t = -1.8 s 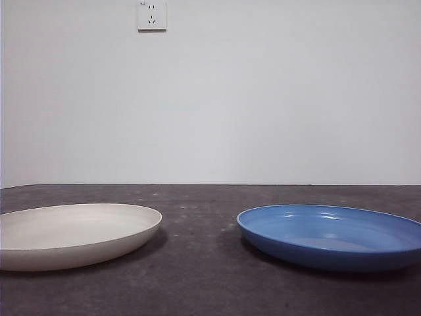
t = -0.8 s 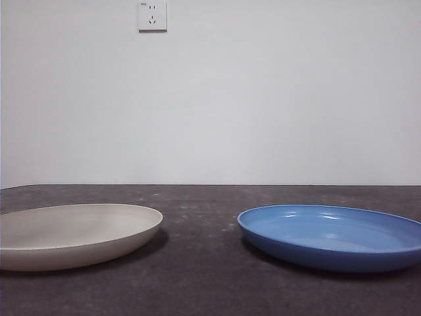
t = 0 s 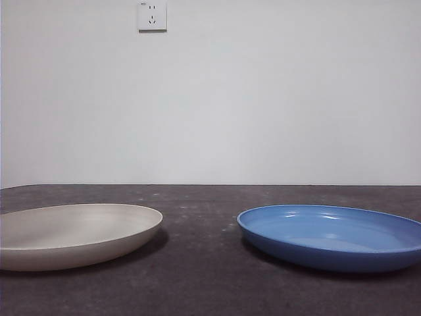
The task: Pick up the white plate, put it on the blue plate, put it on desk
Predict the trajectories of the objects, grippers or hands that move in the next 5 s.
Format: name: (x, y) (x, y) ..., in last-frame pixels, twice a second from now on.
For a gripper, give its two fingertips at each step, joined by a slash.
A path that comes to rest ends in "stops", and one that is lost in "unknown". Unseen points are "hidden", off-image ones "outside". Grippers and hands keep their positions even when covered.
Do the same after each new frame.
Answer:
white plate: (68, 236) (68, 236) (68, 236) (68, 236) (68, 236) (68, 236) (73, 234) (84, 213) (131, 161) (222, 118) (298, 150)
left gripper: outside outside (37, 36)/(0, 79) (37, 112)/(0, 151) (43, 178)/(0, 212) (37, 199)/(0, 226) (23, 218)/(0, 233) (13, 208)/(3, 214) (59, 162)/(53, 172) (148, 129)/(147, 139) (216, 150)/(212, 159)

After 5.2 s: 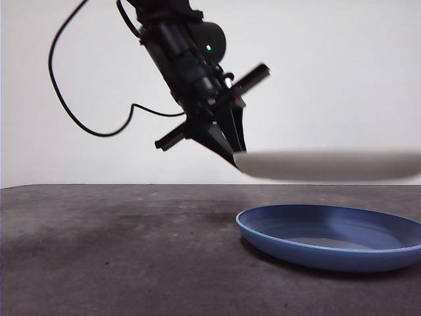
white plate: (332, 166) (335, 213) (335, 217) (334, 221) (330, 225) stops
left gripper: (246, 160)/(240, 170) (251, 196)/(241, 203) (253, 199)/(241, 203) (260, 203)/(242, 205) (282, 188)/(226, 211) (282, 141)/(216, 173) (276, 96)/(212, 133) outside outside outside outside

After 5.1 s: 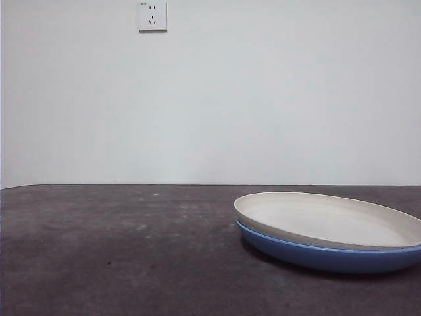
white plate: (330, 225) (330, 225) (330, 225) (330, 225) (330, 225) (330, 225) (329, 225) (327, 225) (322, 218) (297, 189) (244, 190)
blue plate: (333, 238) (333, 238) (333, 238) (333, 238) (333, 238) (333, 238) (332, 238) (330, 237) (325, 231) (299, 202) (246, 203)
right gripper: outside (399, 14)/(420, 46) (372, 84)/(420, 115) (357, 158)/(420, 188) (357, 187)/(420, 217) (355, 196)/(420, 227) (369, 209)/(416, 231) (391, 225)/(409, 232) (394, 228)/(404, 229) (364, 195)/(377, 195) (314, 196)/(327, 196)

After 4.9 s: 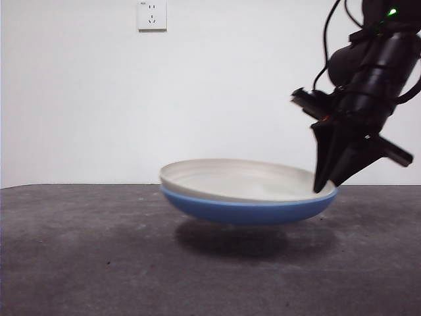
white plate: (247, 186) (223, 220) stops
blue plate: (249, 199) (226, 233) stops
right gripper: (316, 192)/(330, 192) (297, 226)/(310, 225) (293, 222)/(307, 223) (285, 209)/(316, 222) (293, 136)/(356, 167) (321, 61)/(392, 92) outside outside outside outside outside

